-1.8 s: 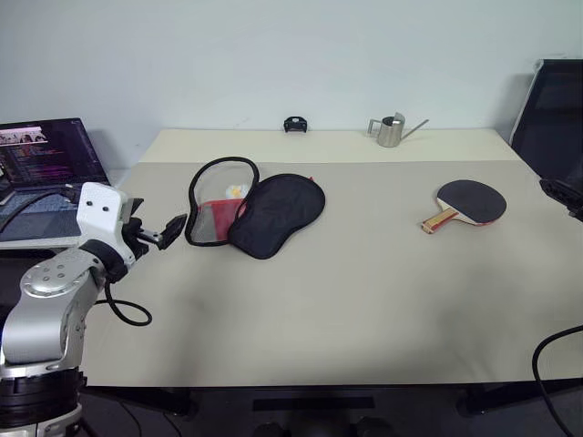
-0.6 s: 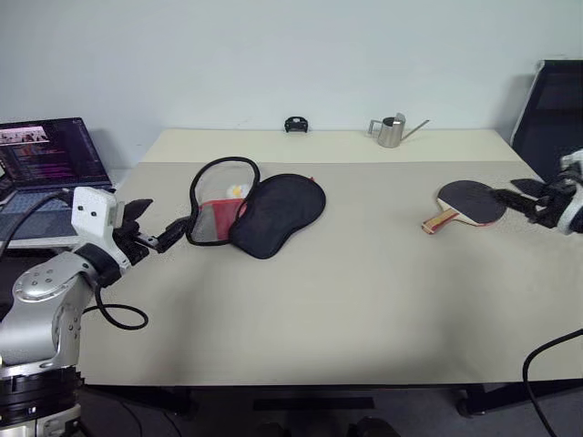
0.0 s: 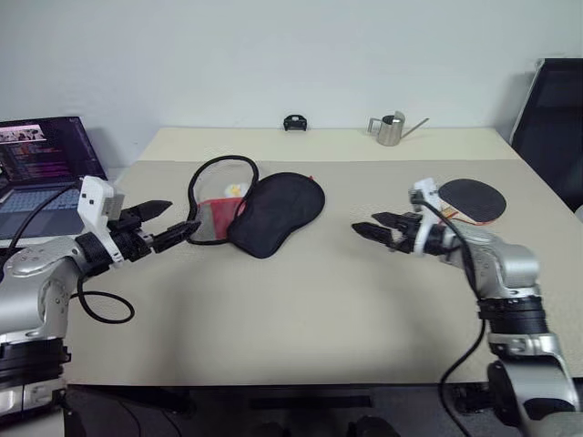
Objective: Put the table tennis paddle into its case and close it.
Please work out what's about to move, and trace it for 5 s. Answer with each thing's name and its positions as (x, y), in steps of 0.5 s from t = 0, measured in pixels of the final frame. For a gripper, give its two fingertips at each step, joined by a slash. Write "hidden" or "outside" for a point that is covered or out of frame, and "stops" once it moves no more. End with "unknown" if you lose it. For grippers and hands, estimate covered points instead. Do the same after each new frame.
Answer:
black and red paddle case: (253, 208) (253, 208) (250, 208) (248, 206) (251, 208) (251, 208) (251, 208) (254, 208) (259, 208) (280, 212) (300, 217)
white and yellow plush keychain: (235, 194) (235, 194) (232, 194) (230, 194) (230, 194) (230, 194) (230, 194) (235, 193) (241, 193) (242, 195) (255, 194)
left gripper: (172, 203)/(201, 222) (168, 205)/(197, 223) (167, 206)/(195, 225) (168, 209)/(197, 229) (194, 227)/(220, 245) (224, 237)/(246, 248) (229, 249)/(250, 249) (244, 244)/(259, 242) (266, 236)/(274, 234) (303, 235)/(309, 236) (329, 240)/(333, 243)
right gripper: (371, 216)/(352, 226) (318, 227)/(296, 234) (288, 233)/(267, 241) (275, 232)/(259, 240) (301, 246)/(276, 255) (339, 214)/(313, 223) (361, 204)/(335, 214) (360, 200)/(339, 219) (357, 198)/(340, 226) (362, 199)/(344, 228) (370, 203)/(352, 232)

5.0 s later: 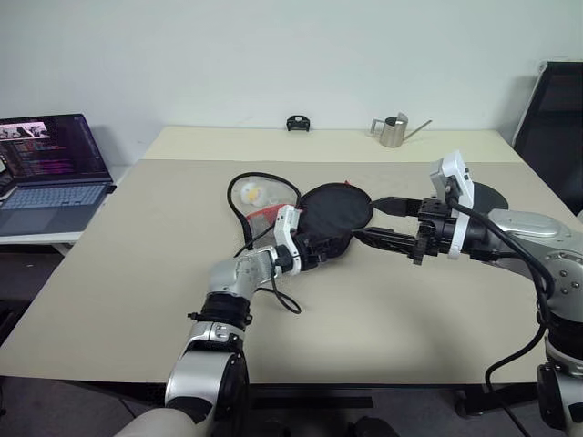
black and red paddle case: (300, 217) (312, 217) (325, 218) (323, 218) (322, 218) (319, 218) stops
white and yellow plush keychain: (255, 194) (267, 195) (279, 196) (280, 195) (281, 195) (277, 195) (273, 196) stops
left gripper: (329, 240)/(333, 243) (349, 240)/(354, 244) (370, 240)/(374, 244) (345, 254)/(359, 263) (277, 228)/(292, 243) (248, 220)/(262, 237) (238, 221)/(251, 239) (240, 212)/(251, 232) (238, 211)/(250, 232) (238, 211)/(250, 232) (242, 214)/(253, 236)
right gripper: (370, 203)/(352, 232) (374, 206)/(356, 234) (379, 208)/(361, 237) (379, 210)/(361, 238) (383, 215)/(362, 238) (377, 224)/(357, 241) (370, 232)/(350, 245) (351, 243)/(335, 249) (351, 244)/(338, 249) (344, 246)/(337, 249) (354, 246)/(350, 248)

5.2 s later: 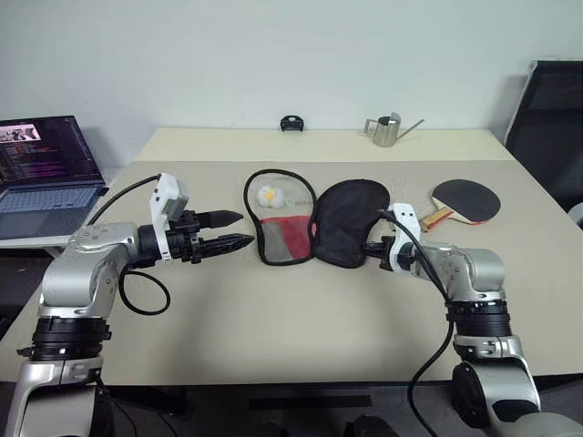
black and red paddle case: (316, 218) (323, 225) (330, 230) stops
table tennis paddle: (465, 204) (465, 204) (465, 204) (465, 204) (465, 204) (465, 204) (465, 204) (460, 203) (474, 201) (457, 214) (453, 247)
white and yellow plush keychain: (271, 197) (275, 199) (280, 201) stops
left gripper: (244, 217)/(255, 239) (253, 221)/(263, 243) (261, 224)/(271, 248) (266, 226)/(276, 249) (268, 224)/(277, 248) (270, 222)/(278, 246) (271, 221)/(279, 245) (272, 220)/(281, 244) (273, 222)/(281, 245) (290, 230)/(296, 256) (301, 234)/(305, 261)
right gripper: (363, 245)/(360, 248) (377, 247)/(373, 250) (390, 249)/(386, 252) (404, 237)/(397, 239) (418, 228)/(402, 231) (433, 219)/(408, 223) (444, 218)/(415, 221) (433, 218)/(422, 221) (457, 218)/(446, 221) (465, 243)/(453, 246) (465, 289)/(451, 293)

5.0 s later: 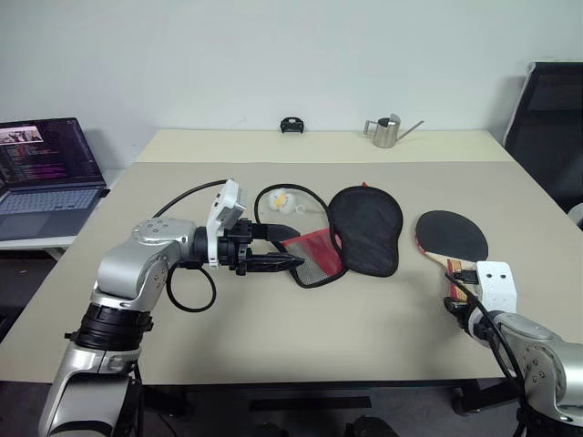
table tennis paddle: (453, 247) (453, 247) (451, 246) (449, 245) (445, 243) (443, 240) (440, 238) (439, 227) (392, 207) (366, 208) (358, 216)
left gripper: (301, 234)/(305, 261) (303, 235)/(308, 262) (299, 233)/(304, 260) (295, 231)/(300, 257) (287, 227)/(294, 253) (285, 225)/(291, 251) (282, 223)/(288, 249) (273, 220)/(280, 245) (268, 219)/(276, 244) stops
right gripper: (465, 289)/(451, 293) (469, 282)/(432, 288) (466, 272)/(431, 276) (464, 261)/(430, 265) (459, 253)/(429, 255) (455, 253)/(431, 255) (450, 252)/(434, 255) (448, 244)/(434, 247) (401, 226)/(387, 229) (373, 229)/(360, 232) (365, 236)/(352, 239)

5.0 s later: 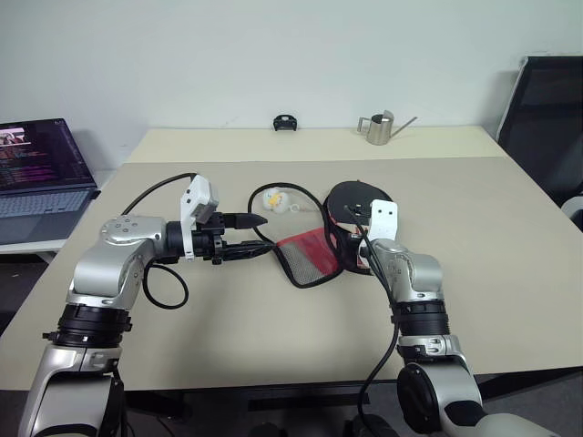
black and red paddle case: (332, 232) (332, 232) (332, 232) (332, 232) (332, 232) (332, 232) (335, 232) (346, 229) (377, 227) (377, 229) (370, 229)
table tennis paddle: (358, 216) (360, 221) (362, 222) (363, 222) (369, 222) (369, 222) (371, 223) (381, 224) (381, 224) (376, 223) (370, 223)
white and yellow plush keychain: (282, 201) (282, 201) (282, 201) (282, 201) (282, 201) (282, 201) (290, 200) (297, 198) (297, 198) hidden (286, 199)
left gripper: (268, 220)/(276, 246) (269, 223)/(277, 248) (264, 220)/(275, 243) (259, 218)/(271, 239) (247, 222)/(261, 240) (231, 244)/(247, 260) (260, 232)/(276, 247) (289, 219)/(307, 236) (350, 207)/(367, 224) (339, 188)/(357, 205) (300, 195)/(313, 214)
right gripper: (365, 236)/(352, 239) (372, 237)/(344, 239) (380, 223)/(353, 230) (396, 207)/(369, 220) (403, 199)/(383, 225) (418, 192)/(402, 221) (420, 193)/(403, 222) (422, 192)/(404, 220) (453, 192)/(429, 220) (450, 202)/(423, 221) (422, 225)/(396, 233)

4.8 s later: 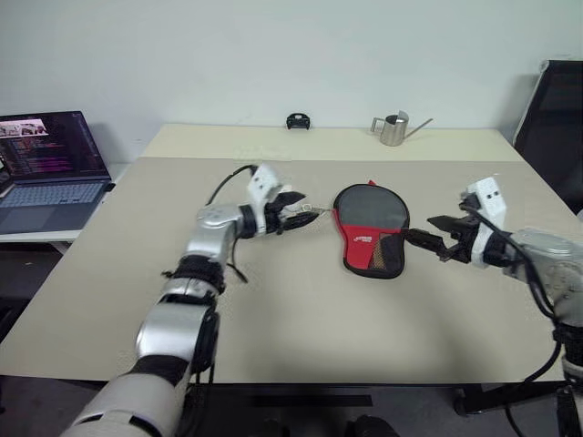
black and red paddle case: (372, 229) (368, 229) (367, 229) (364, 228) (355, 235) (342, 254) (334, 281) (332, 298) (335, 303) stops
table tennis paddle: (372, 223) (368, 222) (367, 222) (364, 222) (355, 228) (342, 247) (333, 272) (332, 288) (334, 293) stops
white and yellow plush keychain: (286, 199) (286, 199) (286, 199) (283, 200) (283, 202) (288, 204) (292, 217) (290, 228) stops
left gripper: (306, 196)/(320, 214) (290, 194)/(302, 215) (283, 191)/(294, 215) (281, 190)/(292, 213) (278, 205)/(288, 229) (269, 242)/(275, 269) (270, 263)/(274, 292) (277, 267)/(280, 297) (280, 269)/(282, 298) (280, 268)/(282, 298) (279, 255)/(285, 281)
right gripper: (426, 220)/(401, 232) (415, 231)/(390, 235) (403, 236)/(382, 238) (388, 236)/(374, 237) (371, 244)/(365, 246) (357, 262)/(351, 265) (351, 287)/(346, 291) (350, 305)/(345, 309) (351, 311)/(346, 314) (382, 316)/(361, 320) (380, 276)/(356, 292)

